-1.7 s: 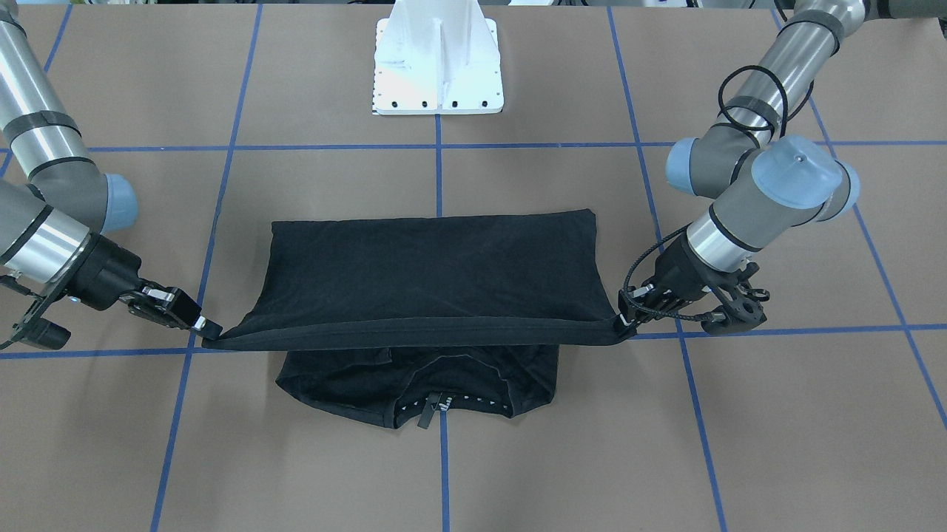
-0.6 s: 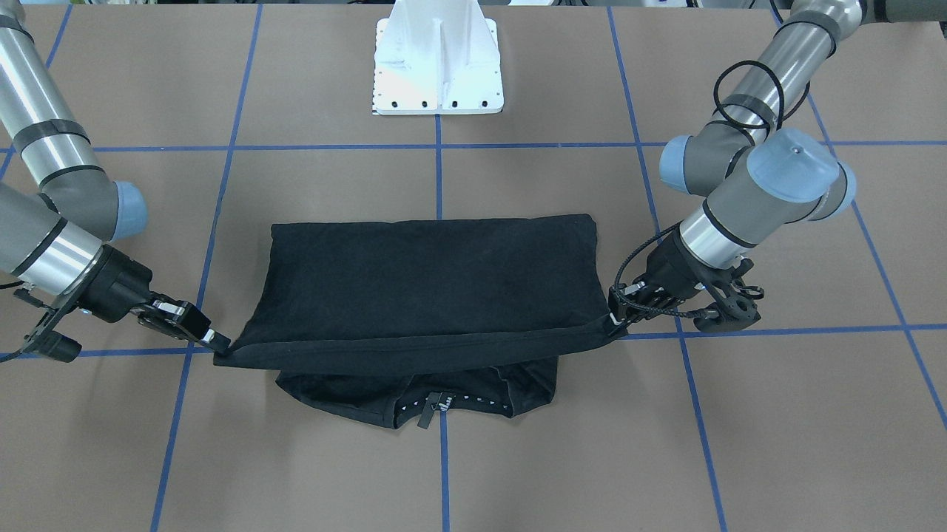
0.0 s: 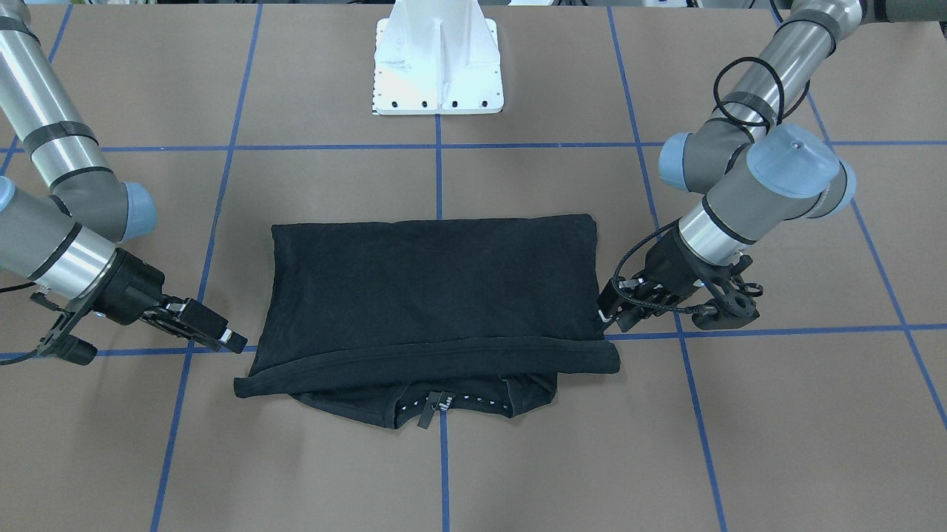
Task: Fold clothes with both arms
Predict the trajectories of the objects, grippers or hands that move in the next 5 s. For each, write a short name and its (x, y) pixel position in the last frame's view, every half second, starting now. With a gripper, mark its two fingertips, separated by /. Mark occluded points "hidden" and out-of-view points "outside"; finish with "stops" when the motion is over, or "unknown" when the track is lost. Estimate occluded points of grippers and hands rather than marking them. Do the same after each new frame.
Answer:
black shirt: (429, 312) (429, 312) (429, 312) (429, 312) (429, 312) (429, 311) (429, 311) (431, 290) (436, 250) (438, 230) (439, 229)
robot's left gripper: (615, 328)/(599, 329) (642, 326)/(599, 327) (645, 320)/(601, 320) (644, 310)/(600, 307) (643, 306)/(599, 302) (643, 306)/(599, 302) (643, 307)/(599, 302) stops
robot's right gripper: (243, 348)/(225, 346) (260, 328)/(229, 324) (302, 268)/(265, 258) (318, 245)/(280, 235) (308, 246)/(271, 235) (307, 247)/(270, 235) (305, 245)/(283, 238) (306, 219)/(305, 219) (355, 122)/(353, 123) (396, 63)/(393, 64) (397, 69)/(365, 78)

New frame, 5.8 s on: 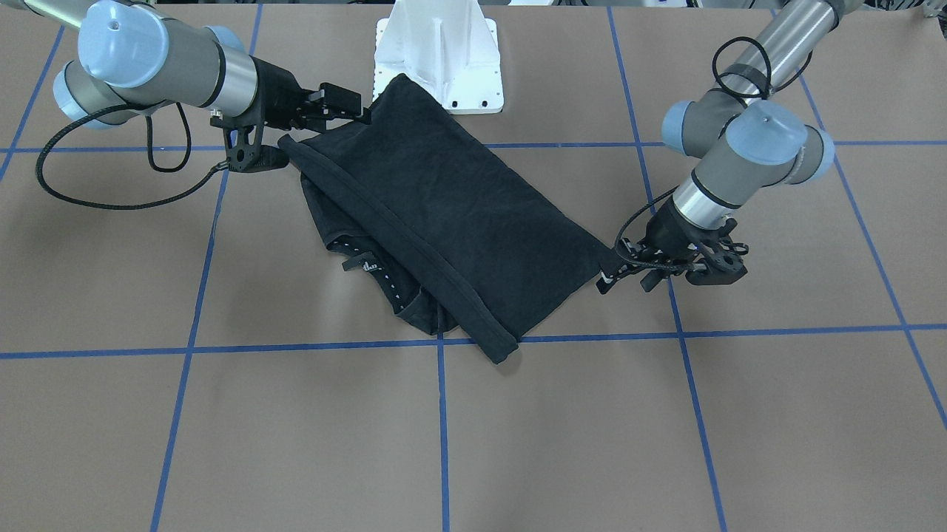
black shirt: (440, 228) (440, 228) (440, 228) (440, 228) (440, 228) (440, 234) (440, 247) (440, 261) (438, 277) (435, 298) (435, 299)
robot's left gripper: (642, 290)/(601, 291) (623, 268)/(583, 267) (617, 253)/(578, 252) (611, 253)/(577, 252) (594, 254)/(585, 254) (587, 254)/(586, 254) (586, 306)/(584, 307) (557, 363)/(555, 363) (513, 404)/(511, 404) (493, 419)/(488, 420) (525, 393)/(472, 394)
robot's right gripper: (369, 118)/(328, 127) (361, 127)/(320, 136) (359, 129)/(318, 137) (358, 128)/(317, 137) (356, 131)/(315, 139) (351, 135)/(310, 143) (342, 140)/(302, 147) (337, 144)/(297, 151) (334, 146)/(294, 153) stops

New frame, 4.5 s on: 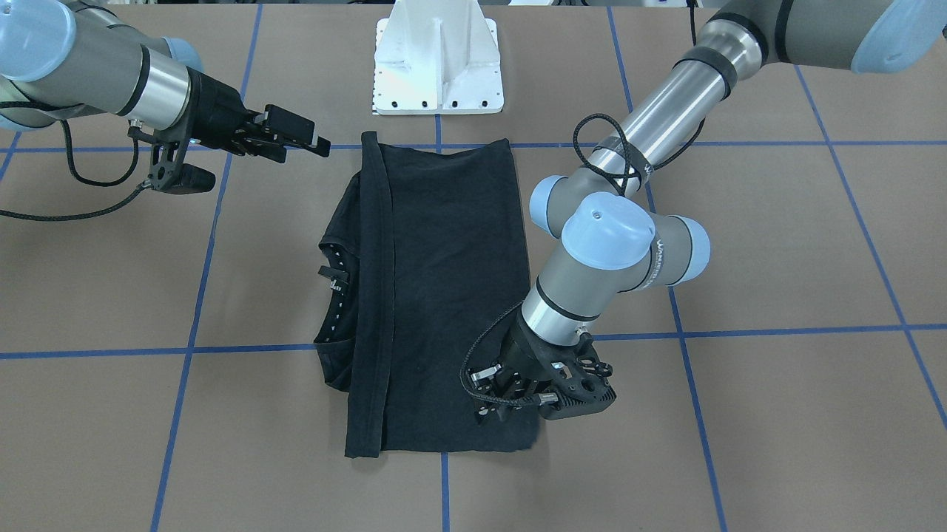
robot's left gripper: (494, 418)/(486, 420) (529, 390)/(475, 392) (563, 363)/(512, 363) (556, 357)/(504, 353) (555, 343)/(504, 338) (556, 339)/(506, 334) (556, 336)/(506, 331) (567, 304)/(520, 296) (572, 279)/(524, 273) (588, 270)/(540, 265) (634, 243)/(587, 235)
robot's right gripper: (328, 150)/(287, 157) (334, 150)/(293, 160) (379, 111)/(335, 136) (391, 65)/(349, 107) (373, 60)/(336, 105) (366, 51)/(332, 99) (360, 58)/(325, 103) (360, 74)/(326, 109) (386, 106)/(348, 126) (428, 132)/(380, 138) (424, 143)/(376, 150)

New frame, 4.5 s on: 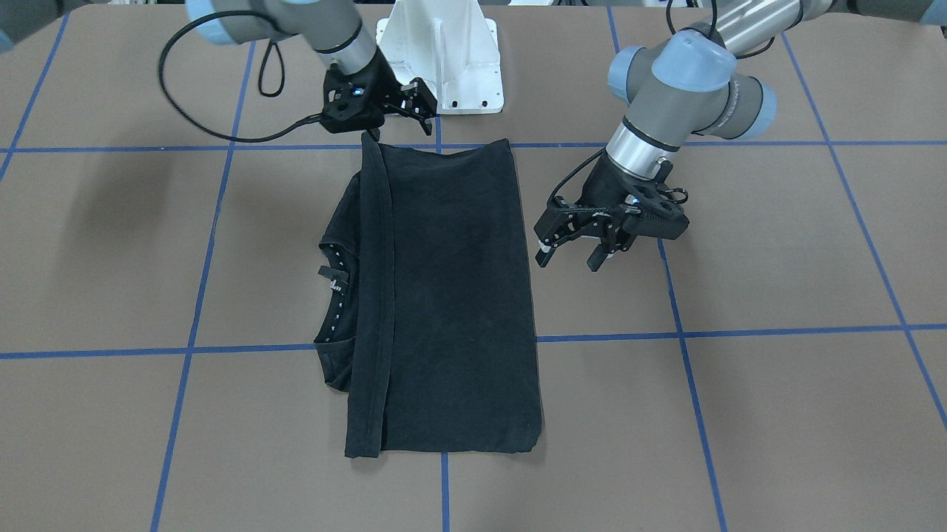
robot's left gripper: (590, 269)/(542, 264) (636, 241)/(589, 233) (655, 225)/(607, 216) (652, 224)/(604, 214) (647, 223)/(600, 213) (646, 223)/(599, 213) (646, 224)/(600, 214) (644, 225)/(597, 215) stops
robot's right gripper: (428, 132)/(380, 138) (423, 144)/(375, 151) (397, 159)/(350, 163) (389, 154)/(346, 157) (386, 147)/(347, 151) (380, 139)/(350, 144) (379, 139)/(351, 143) (377, 143)/(349, 147) (368, 153)/(341, 158) (347, 163)/(320, 168) (330, 163)/(303, 169)

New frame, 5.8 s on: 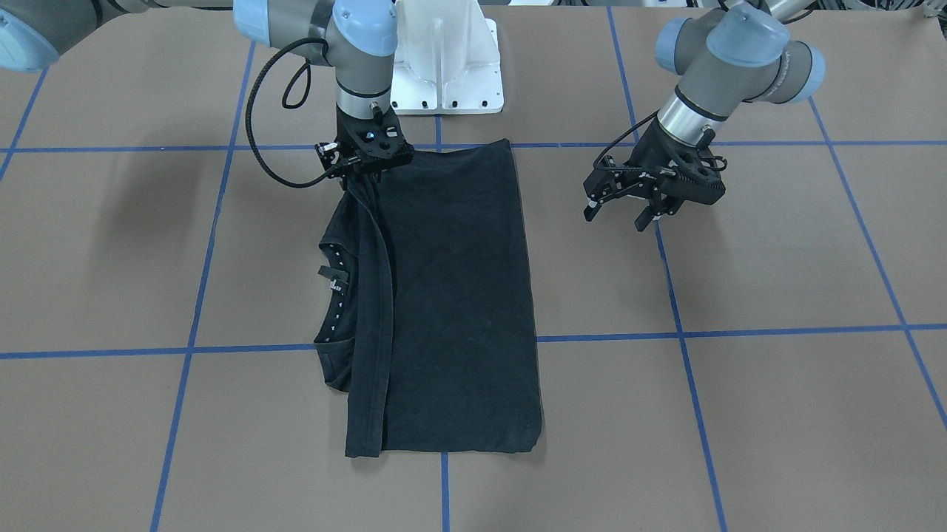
robot's right gripper: (375, 179)/(344, 187) (373, 190)/(341, 198) (382, 200)/(347, 209) (381, 200)/(347, 208) (378, 199)/(344, 207) (371, 202)/(337, 210) (337, 217)/(301, 224) (308, 216)/(270, 223) (299, 215)/(258, 223) (330, 218)/(289, 228) (349, 231)/(309, 242)

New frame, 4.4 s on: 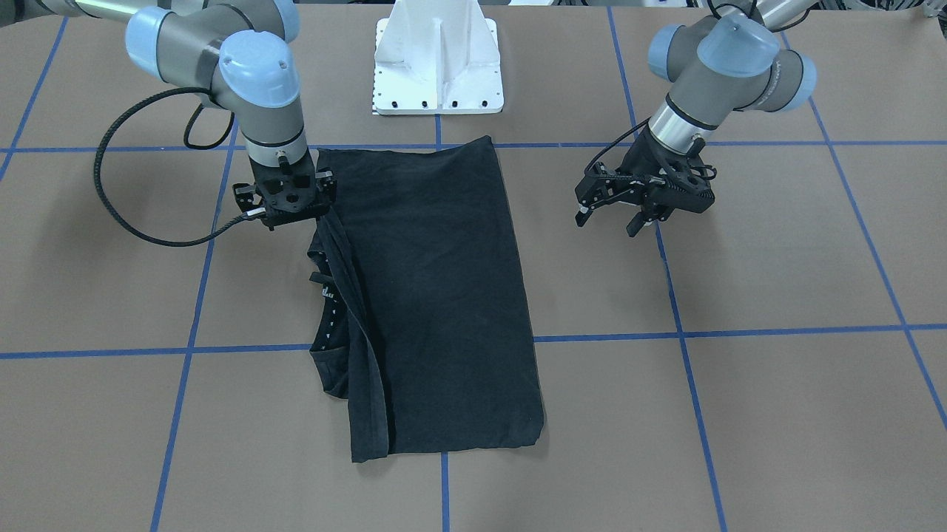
robot's right gripper: (322, 218)/(281, 227) (346, 227)/(307, 238) (357, 246)/(318, 257) (358, 268)/(318, 278) (360, 285)/(320, 296) (356, 290)/(316, 301) (306, 310)/(263, 322) (272, 309)/(226, 323) (317, 293)/(272, 309) (356, 307)/(311, 321) (375, 322)/(330, 334)

